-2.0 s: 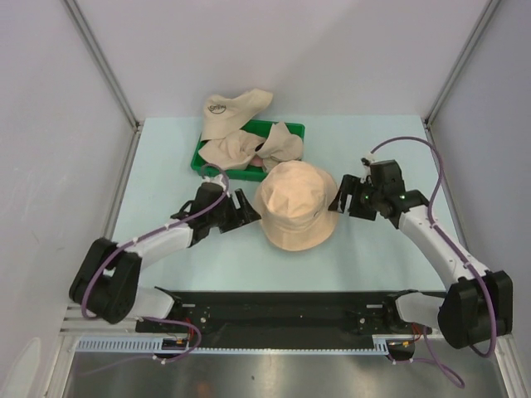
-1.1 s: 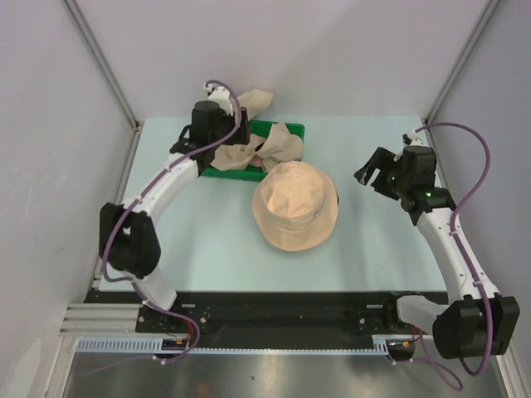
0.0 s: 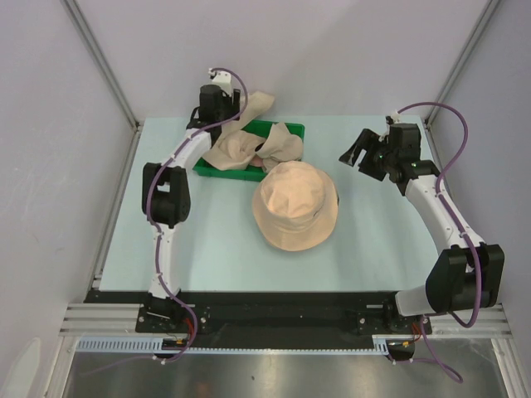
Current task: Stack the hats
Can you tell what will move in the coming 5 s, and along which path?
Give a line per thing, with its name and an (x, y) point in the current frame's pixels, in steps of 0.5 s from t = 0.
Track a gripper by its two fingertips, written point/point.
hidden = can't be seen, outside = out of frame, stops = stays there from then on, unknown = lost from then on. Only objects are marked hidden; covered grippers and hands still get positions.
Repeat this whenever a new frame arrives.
cream bucket hat with script logo: (235, 114) (239, 109) (252, 129) (260, 150) (265, 155) (287, 134) (270, 140) (268, 142) (275, 140) (292, 140) (300, 143)
robot's left gripper: (219, 104)/(237, 106) (234, 105)/(234, 105) (231, 71)/(231, 71) (239, 130)/(239, 130) (243, 144)/(243, 144) (203, 147)/(220, 142) (255, 182)/(261, 170) (273, 183)/(275, 166) (287, 182)/(289, 163) (276, 162)/(274, 148) (265, 160)/(265, 160)
robot's right gripper: (342, 158)/(360, 168) (344, 156)/(362, 165) (335, 129)/(351, 133) (298, 142)/(308, 133) (297, 146)/(297, 146) (313, 109)/(313, 109) (290, 119)/(290, 119) (297, 117)/(297, 117) (302, 122)/(302, 122) (315, 140)/(315, 140) (311, 169)/(311, 169)

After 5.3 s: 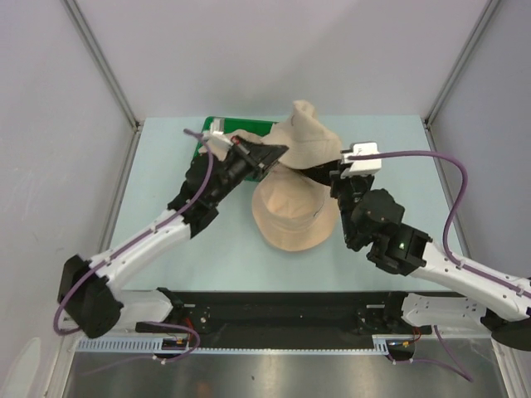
cream bucket hat with script logo: (306, 144) (326, 151) (303, 176) (300, 195) (297, 199) (297, 201) (296, 201) (296, 201) (294, 199) stops
robot's left gripper: (286, 146)/(286, 146) (303, 151)/(303, 151) (269, 189)/(269, 189) (265, 198)/(265, 198) (263, 200)/(263, 200) (260, 202)/(260, 202) (259, 203)/(259, 203) (254, 207)/(260, 207) (257, 200)/(258, 199) (254, 198)/(254, 198) (258, 195)/(258, 195)
robot's right gripper: (342, 155)/(342, 155) (365, 147)/(365, 147) (314, 205)/(340, 192) (327, 217)/(354, 200) (339, 183)/(358, 189) (333, 192)/(342, 202) (329, 195)/(334, 205) (330, 197)/(330, 197) (326, 197)/(326, 197) (330, 197)/(330, 197) (330, 204)/(330, 204)

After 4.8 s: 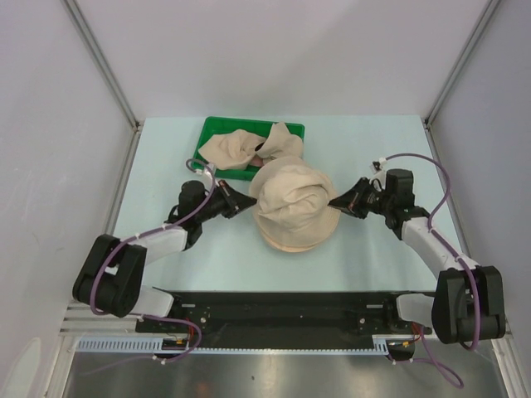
robot's left gripper: (256, 200)/(256, 200) (267, 181)/(267, 181) (275, 180)/(275, 180) (276, 182)/(276, 182) (276, 181)/(276, 181) (276, 180)/(276, 180) (274, 181)/(274, 181) (229, 172)/(249, 170) (245, 208)/(254, 205) (250, 210)/(258, 206) (255, 216)/(263, 211)
robot's right gripper: (331, 204)/(331, 204) (319, 212)/(319, 212) (336, 204)/(349, 206) (336, 166)/(344, 169) (324, 168)/(329, 171) (326, 181)/(326, 181) (330, 191)/(330, 191) (335, 196)/(335, 196) (332, 199)/(332, 199) stops

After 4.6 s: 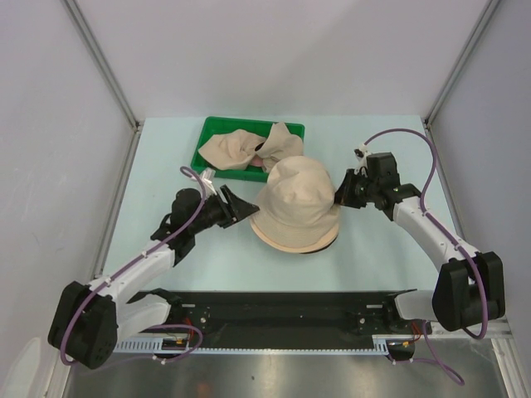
cream bucket hat with script logo: (297, 202) (297, 204) (298, 206) (300, 209) (303, 210) (310, 208) stops
beige bucket hat with black lettering: (280, 148) (280, 148) (280, 148) (280, 148) (280, 148) (280, 148) (280, 148) (280, 148) (280, 148) (278, 146) (266, 125)
peach bucket hat: (296, 207) (297, 209) (298, 211) (300, 213) (303, 214) (309, 212) stops
robot's left gripper: (250, 212)/(258, 207) (257, 216)/(262, 212) (256, 216)/(256, 216) (263, 213)/(263, 213) (273, 208)/(273, 208) (269, 208)/(276, 207) (217, 157)/(244, 156) (253, 137)/(273, 142) (265, 137)/(282, 142) (275, 142)/(275, 142) (248, 96)/(248, 96)
robot's right gripper: (331, 200)/(331, 200) (331, 201)/(331, 201) (333, 205)/(333, 205) (331, 215)/(331, 215) (328, 220)/(341, 223) (359, 211)/(383, 221) (369, 179)/(393, 188) (365, 174)/(388, 184) (363, 174)/(385, 184) (362, 174)/(385, 184) (353, 147)/(375, 154)

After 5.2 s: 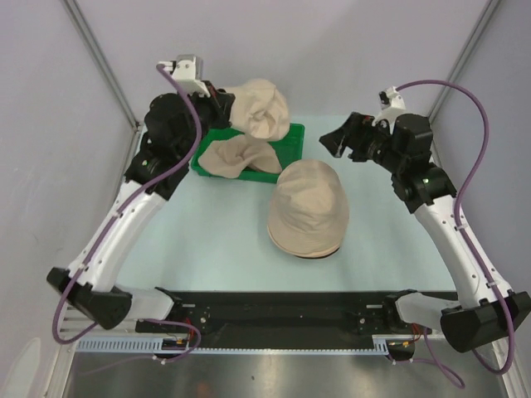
beige bucket hat with black lettering: (256, 109) (238, 122) (240, 145) (248, 154) (267, 156) (276, 157) (277, 156) (279, 155) (304, 131) (320, 129) (316, 150)
beige hat with pink lining: (239, 157) (256, 149) (256, 148) (256, 148) hidden hidden hidden hidden (253, 147) stops
robot's left gripper: (233, 94)/(233, 94) (232, 85)/(232, 85) (237, 95)/(237, 95) (249, 99)/(249, 99) (264, 105)/(264, 105) (277, 110)/(277, 110) (279, 114)/(279, 114) (273, 115)/(273, 115) (274, 99)/(274, 99) (300, 127)/(300, 127) (284, 156)/(284, 156)
robot's right gripper: (323, 137)/(344, 139) (306, 143)/(327, 141) (286, 162)/(307, 151) (271, 174)/(291, 158) (266, 161)/(294, 146) (276, 135)/(309, 128) (304, 138)/(336, 135) (314, 139)/(339, 137) (337, 118)/(337, 118) (357, 139)/(357, 139) (335, 176)/(356, 171)

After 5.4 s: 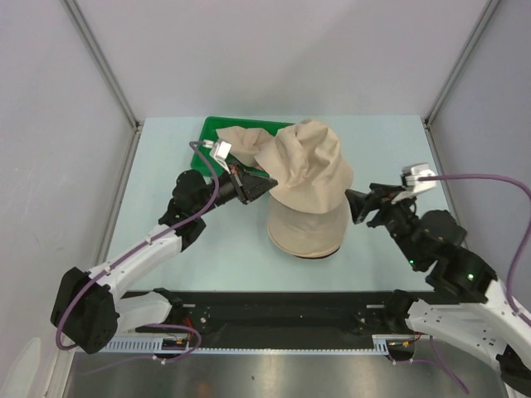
beige bucket hat with black lettering: (305, 167) (302, 181) (301, 185) (300, 189) (297, 193) (296, 195) (298, 197) (300, 197) (304, 198) stops
robot's left gripper: (277, 181)/(277, 181) (273, 196)/(273, 196) (268, 207)/(268, 207) (267, 208)/(267, 208) (266, 211)/(266, 211) (266, 211)/(266, 211) (261, 207)/(269, 209) (254, 196)/(260, 196) (267, 189)/(267, 189) (271, 196)/(271, 196) (272, 194)/(272, 194)
robot's right gripper: (347, 189)/(369, 183) (337, 175)/(359, 175) (357, 165)/(363, 171) (353, 162)/(359, 170) (330, 173)/(336, 179) (336, 179)/(336, 179) (340, 186)/(340, 186) (347, 188)/(347, 188) (355, 203)/(355, 203) (352, 208)/(352, 208) (349, 206)/(353, 208)

